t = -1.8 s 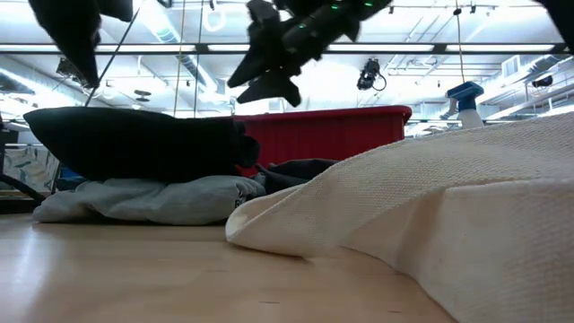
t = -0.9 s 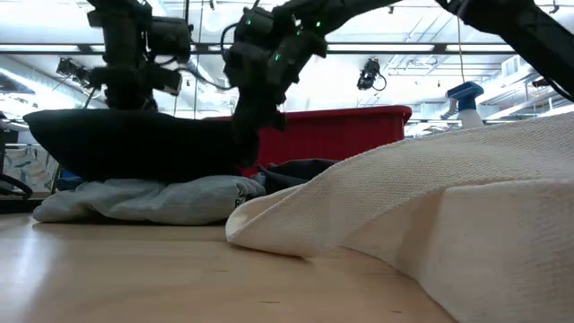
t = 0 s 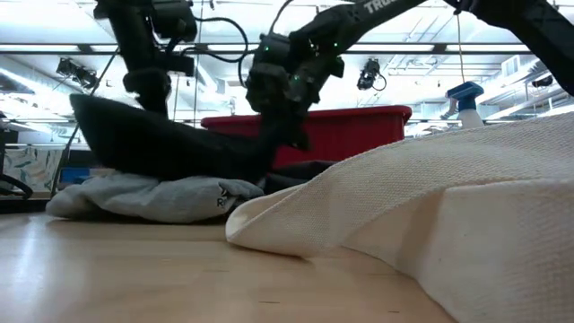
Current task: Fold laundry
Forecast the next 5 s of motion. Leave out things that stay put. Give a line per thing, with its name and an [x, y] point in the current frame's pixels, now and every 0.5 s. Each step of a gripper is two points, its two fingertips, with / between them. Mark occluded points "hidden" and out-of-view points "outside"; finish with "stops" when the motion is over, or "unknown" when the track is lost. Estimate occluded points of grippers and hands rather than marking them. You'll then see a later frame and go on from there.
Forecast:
black folded garment: [170, 144] [164, 146] [187, 144] [209, 143] [213, 143] [218, 141] [245, 80] [286, 90] [329, 123] [373, 155] [397, 149]
grey shirt with dark sleeves: [185, 194] [185, 195] [193, 194] [201, 192] [205, 193] [210, 193] stops
blue plaid garment: [184, 198] [184, 198] [189, 198] [194, 198] [196, 197] [201, 197] stops
robot's left gripper: [168, 131]/[167, 132] [110, 107]/[122, 85] [108, 170]/[140, 143] [167, 131]/[186, 84] [169, 151]/[194, 109] [196, 143]/[199, 138] [219, 32]/[220, 26] [307, 57]/[309, 52] [368, 66]/[370, 61] [370, 143]/[372, 136] [411, 152]/[418, 134]
robot's right gripper: [255, 149]/[258, 154] [245, 129]/[252, 142] [227, 117]/[234, 131] [229, 114]/[236, 129] [222, 100]/[228, 114] [249, 94]/[255, 106] [324, 49]/[326, 63] [388, 40]/[394, 53] [405, 31]/[412, 44] [410, 30]/[416, 42] [409, 29]/[416, 42]

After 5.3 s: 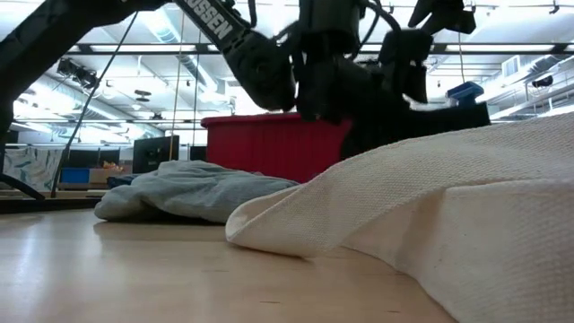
black folded garment: [408, 139] [404, 144] [399, 161] stops
grey shirt with dark sleeves: [208, 192] [208, 192] [208, 192] [208, 192] [208, 192] [206, 192] [202, 185] [201, 159] [204, 139] stops
robot's left gripper: [415, 129]/[427, 97] [377, 117]/[407, 87] [248, 52]/[270, 38] [181, 90]/[179, 81] [207, 156]/[174, 170] [195, 179]/[149, 203] [174, 199]/[158, 210] [187, 122]/[187, 122] [190, 108]/[190, 108] stops
robot's right gripper: [409, 28]/[415, 41] [409, 24]/[413, 38] [397, 21]/[399, 37] [343, 65]/[345, 84] [337, 79]/[342, 97] [339, 71]/[343, 91] [333, 65]/[338, 85] [312, 79]/[321, 102] [251, 50]/[272, 105] [263, 64]/[272, 107] [255, 48]/[272, 105]

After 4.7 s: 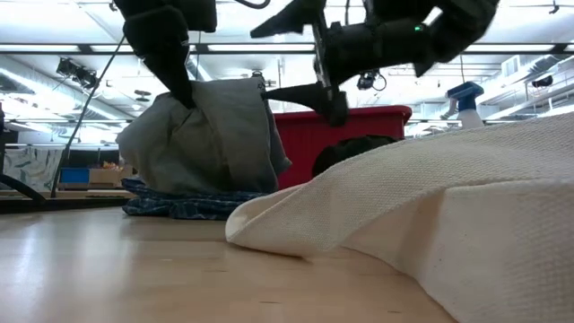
grey shirt with dark sleeves: [205, 138] [202, 137] [200, 137] [209, 140] [221, 144] [233, 147] [245, 142] [257, 129] [278, 112] [323, 71] [374, 57]
robot's left gripper: [193, 107]/[193, 107] [187, 108]/[187, 107] [187, 105]/[187, 104] [184, 83]/[184, 82] [158, 84]/[156, 82] [177, 67]/[186, 21] [204, 139]/[239, 121] [207, 147]/[237, 143] [227, 153]/[258, 143] [291, 95]/[293, 94] [350, 16]/[351, 15]
robot's right gripper: [253, 36]/[263, 94] [268, 68]/[280, 96] [249, 80]/[253, 89] [222, 136]/[235, 131] [230, 132]/[231, 131] [272, 124]/[271, 124] [271, 106]/[271, 107] [294, 94]/[293, 95] [307, 71]/[306, 73] [334, 48]/[333, 50] [396, 54]/[392, 54]

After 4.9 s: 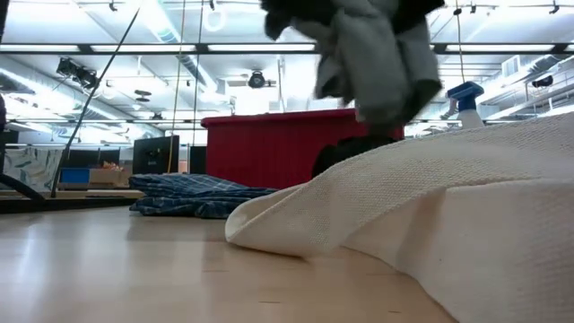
grey shirt with dark sleeves: [377, 56] [363, 65] [351, 70] [350, 75] [359, 81] [385, 90] [416, 103] [436, 116] [446, 120] [450, 133] [450, 133]
robot's left gripper: [344, 23]/[344, 23] [345, 1]/outside [338, 14]/[338, 13] [339, 14]/[339, 13] [342, 10]/[342, 10] [385, 64]/[385, 64] [430, 69]/[431, 69] [458, 101]/[461, 100] [471, 81]/[498, 57] [431, 71]/[449, 44] [412, 100]/[431, 66]
robot's right gripper: [387, 41]/[385, 41] [369, 69]/[365, 67] [365, 100]/[356, 96] [379, 103]/[366, 97] [382, 106]/[366, 98] [435, 130]/[415, 126] [477, 116]/[457, 115] [473, 89]/[463, 91] [475, 79]/[468, 86] [496, 64]/[487, 85] [547, 72]/[550, 98]

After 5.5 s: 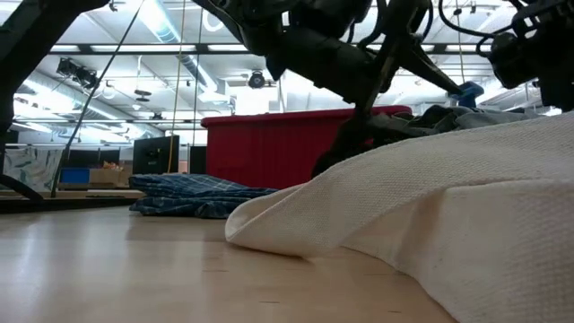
grey shirt with dark sleeves: [450, 133] [450, 133] [450, 133] [450, 136] [445, 144] [425, 137] [410, 135] stops
blue plaid garment: [215, 196] [215, 196] [215, 196] [215, 196] [215, 196] [215, 196] [215, 196] [215, 196] [215, 196] [209, 196] [204, 190]
robot's left gripper: [434, 139]/[464, 90] [415, 155]/[464, 96] [431, 149]/[475, 89] [439, 165]/[479, 109] [458, 135]/[460, 132] [358, 116]/[359, 115] [366, 116]/[378, 100] [273, 109]/[282, 97] [224, 156]/[230, 149] [213, 196]/[213, 192] [196, 193]/[196, 192]
robot's right gripper: [555, 104]/outside [554, 99]/outside [540, 101]/[561, 132] [541, 112]/[562, 139] [540, 111]/[560, 138] [524, 100]/[540, 129] [523, 98]/[540, 126] [462, 70]/[474, 95] [333, 56]/[344, 76] [286, 122]/[296, 139] [292, 116]/[302, 132]

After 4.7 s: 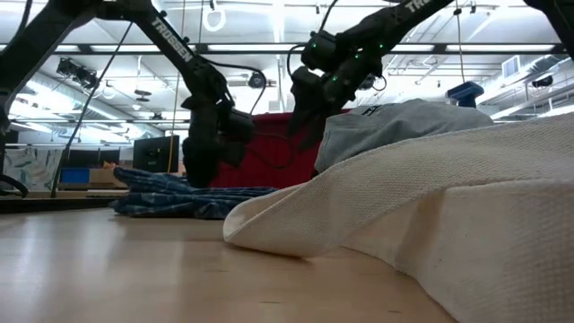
grey shirt with dark sleeves: [406, 137] [406, 137] [406, 137] [406, 137] [406, 137] [406, 137] [406, 138] [405, 141] [403, 145] [402, 151] [402, 153]
blue plaid garment: [206, 196] [207, 182] [225, 159] [230, 149] [288, 75] [380, 19] [451, 50] [461, 81] [427, 87] [405, 89] [404, 92]
robot's left gripper: [199, 210]/[198, 204] [200, 154]/[200, 154] [211, 113]/[211, 113] [207, 116]/[206, 116] [242, 1]/[242, 1] outside outside [431, 15]/[431, 14] [367, 62]/[368, 61] [344, 112]/[347, 109] [327, 111]/[345, 94]
robot's right gripper: [285, 134]/[296, 150] [303, 91]/[312, 109] [274, 118]/[279, 138] [273, 139]/[273, 141] [307, 23]/[307, 25] outside outside [484, 79]/[483, 81] [429, 94]/[428, 96] [423, 139]/[419, 140] [417, 117]/[417, 112]

